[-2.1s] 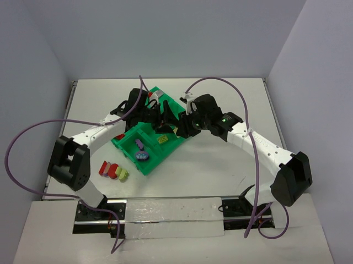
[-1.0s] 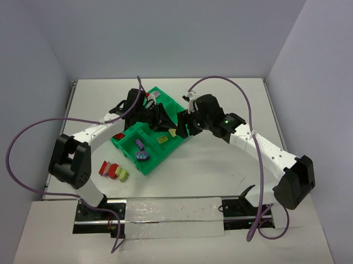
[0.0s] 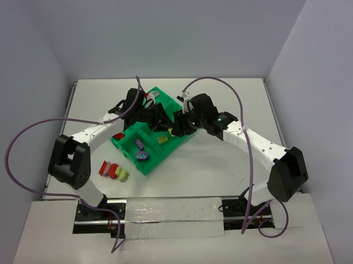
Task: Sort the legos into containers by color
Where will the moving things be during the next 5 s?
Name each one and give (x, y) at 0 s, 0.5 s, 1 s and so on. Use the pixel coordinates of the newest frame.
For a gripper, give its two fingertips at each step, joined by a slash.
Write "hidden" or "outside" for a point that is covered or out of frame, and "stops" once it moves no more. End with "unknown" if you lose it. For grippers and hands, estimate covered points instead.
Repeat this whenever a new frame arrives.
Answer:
small lime green lego brick: (170, 130) (170, 130) (167, 126) (159, 120) (153, 124) (150, 132) stops
small lime green lego brick: (173, 133) (173, 133) (175, 135) (179, 139) hidden hidden hidden (153, 134) (157, 137) (160, 139) (160, 139)
robot's left gripper: (173, 129)/(176, 126) (172, 129)/(176, 126) (171, 129)/(174, 127) (160, 120)/(164, 117) (152, 125)/(160, 121) (146, 123)/(158, 118) (113, 136)/(125, 128) (107, 167)/(116, 156) (101, 178)/(109, 163) (108, 174)/(117, 158) (108, 174)/(117, 159)
robot's right gripper: (172, 133)/(179, 129) (170, 135)/(178, 131) (172, 134)/(177, 132) (181, 141)/(187, 138) (197, 124)/(204, 124) (180, 124)/(186, 123) (159, 128)/(165, 126) (152, 127)/(163, 123) (155, 122)/(166, 118) (157, 124)/(169, 120) (158, 125)/(169, 121)

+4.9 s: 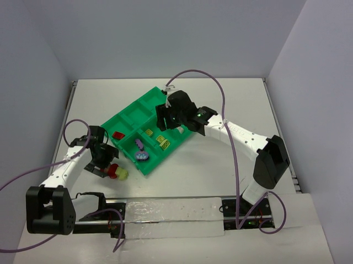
small lime green lego brick: (119, 172) (119, 172) (119, 172) (119, 172) (119, 172) (119, 172) (111, 152) (108, 130) (116, 115) stops
lime green curved lego brick: (124, 175) (124, 175) (124, 175) (124, 175) (124, 175) (124, 175) (117, 155) (113, 133) (121, 118) stops
rounded red and purple lego stack: (111, 170) (111, 170) (111, 170) (111, 170) (111, 170) (111, 170) (104, 150) (101, 127) (109, 112) stops
robot's left gripper: (108, 174)/(117, 159) (108, 175)/(117, 159) (108, 175)/(116, 160) (103, 177)/(113, 161) (107, 178)/(116, 162) (110, 179)/(118, 164) (107, 173)/(114, 161) (99, 129)/(107, 116) (109, 117)/(116, 105) (112, 117)/(119, 105) (112, 116)/(119, 104)
robot's right gripper: (158, 125)/(169, 121) (158, 126)/(169, 121) (158, 126)/(169, 122) (158, 127)/(169, 122) (160, 129)/(171, 125) (160, 129)/(171, 125) (160, 130)/(171, 125) (154, 128)/(164, 124) (130, 121)/(138, 119) (120, 123)/(129, 121) (119, 124)/(126, 123)

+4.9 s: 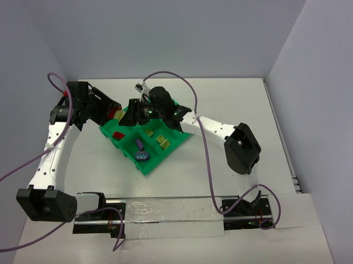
small lime green lego brick: (118, 114) (118, 114) (119, 115) (122, 118) (134, 120) (163, 113) (172, 114) (170, 116) (168, 117) (163, 123) (160, 126)
lime green curved lego brick: (122, 117) (122, 117) (123, 117) (126, 120) (138, 121) (167, 114) (176, 115) (174, 116) (173, 117) (167, 122) (165, 124)
rounded red and purple lego stack: (111, 111) (111, 111) (113, 112) (113, 114) (106, 112) (99, 145) (100, 159) (102, 160) stops
robot's left gripper: (112, 116)/(119, 104) (112, 116)/(119, 104) (112, 115)/(119, 103) (112, 119)/(119, 107) (106, 116)/(113, 104) (91, 152)/(99, 140) (99, 165)/(106, 154) (93, 156)/(103, 143) (125, 119)/(136, 114) (153, 120)/(163, 120) (156, 120)/(162, 121)
robot's right gripper: (119, 124)/(126, 123) (118, 123)/(124, 122) (119, 120)/(123, 120) (123, 126)/(126, 126) (132, 127)/(136, 126) (171, 117)/(177, 117) (174, 121)/(179, 121) (174, 122)/(180, 121) (171, 123)/(176, 121) (163, 130)/(168, 128) (162, 132)/(166, 129)

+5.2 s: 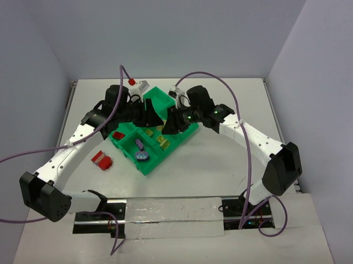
small lime green lego brick: (159, 127) (159, 127) (154, 127) (150, 127) (145, 128) (150, 132) (154, 137) stops
lime green curved lego brick: (164, 125) (164, 126) (161, 127) (158, 128) (155, 129) (158, 131) (160, 132) stops
rounded red and purple lego stack: (104, 162) (104, 162) (104, 162) (104, 162) (104, 162) (104, 162) (104, 162) (104, 162) (104, 162) (101, 157) (94, 139)
robot's left gripper: (157, 121)/(163, 122) (160, 123)/(162, 123) (147, 117)/(150, 117) (141, 121)/(144, 120) (144, 125)/(146, 123) (141, 126)/(157, 120) (94, 150)/(104, 136) (101, 175)/(110, 158) (100, 172)/(110, 156) (100, 168)/(107, 157) (85, 142)/(93, 129)
robot's right gripper: (162, 133)/(166, 130) (162, 133)/(167, 131) (164, 129)/(169, 127) (162, 131)/(167, 130) (155, 125)/(168, 123) (179, 120)/(192, 119) (179, 122)/(192, 121) (178, 125)/(191, 124) stops

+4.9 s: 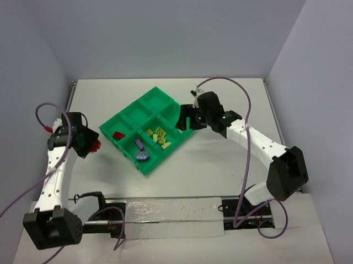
rounded red and purple lego stack: (93, 145) (110, 133) (130, 124) (141, 120) (141, 120) (140, 122) (139, 124) (135, 125) (133, 122) (128, 116) (123, 107)
flat red lego brick: hidden hidden hidden (139, 109) (138, 110) (143, 109) (159, 109) (178, 115) (180, 119) (178, 119) (171, 114)
robot's left gripper: (88, 151)/(95, 139) (120, 124)/(129, 116) (134, 120)/(143, 116) (135, 121)/(144, 118) (135, 121)/(144, 118) (135, 123)/(144, 120) (133, 124)/(142, 121) (128, 126)/(139, 122) (127, 124)/(137, 119) (119, 115)/(129, 108) (116, 111)/(127, 104)
robot's right gripper: (176, 126)/(189, 125) (171, 114)/(183, 113) (148, 99)/(160, 99) (135, 104)/(147, 104) (136, 108)/(141, 108) (146, 109)/(151, 111) (156, 105)/(160, 107) (178, 115)/(184, 116) (180, 120)/(185, 120) (176, 117)/(182, 116) (172, 113)/(178, 112)

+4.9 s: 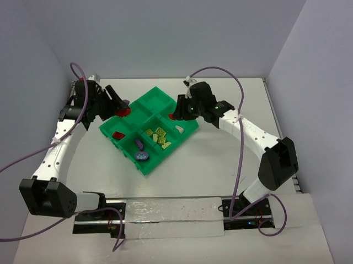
rounded red and purple lego stack: (124, 109) (123, 101) (123, 102) (114, 105) (107, 105) (106, 106) (107, 106) (113, 106) (115, 102) stops
flat red lego brick: (174, 117) (163, 106) (146, 114) (142, 121) (131, 127) (120, 130) (115, 131) stops
dark red sloped lego brick: (118, 135) (118, 135) (118, 135) (118, 135) (119, 135) (123, 135) stops
robot's left gripper: (116, 112)/(127, 105) (116, 104)/(126, 97) (116, 105)/(126, 98) (106, 110)/(117, 102) (99, 110)/(110, 101) (98, 111)/(108, 102) (98, 111)/(108, 102) (109, 110)/(118, 100) (111, 107)/(119, 97) stops
robot's right gripper: (173, 116)/(179, 116) (164, 105)/(169, 104) (146, 114)/(151, 110) (144, 120)/(148, 117) (128, 125)/(133, 123) (119, 122)/(127, 119) (127, 124)/(135, 120) (120, 116)/(128, 112) (116, 107)/(125, 107) (114, 105)/(122, 105) (115, 103)/(119, 104)

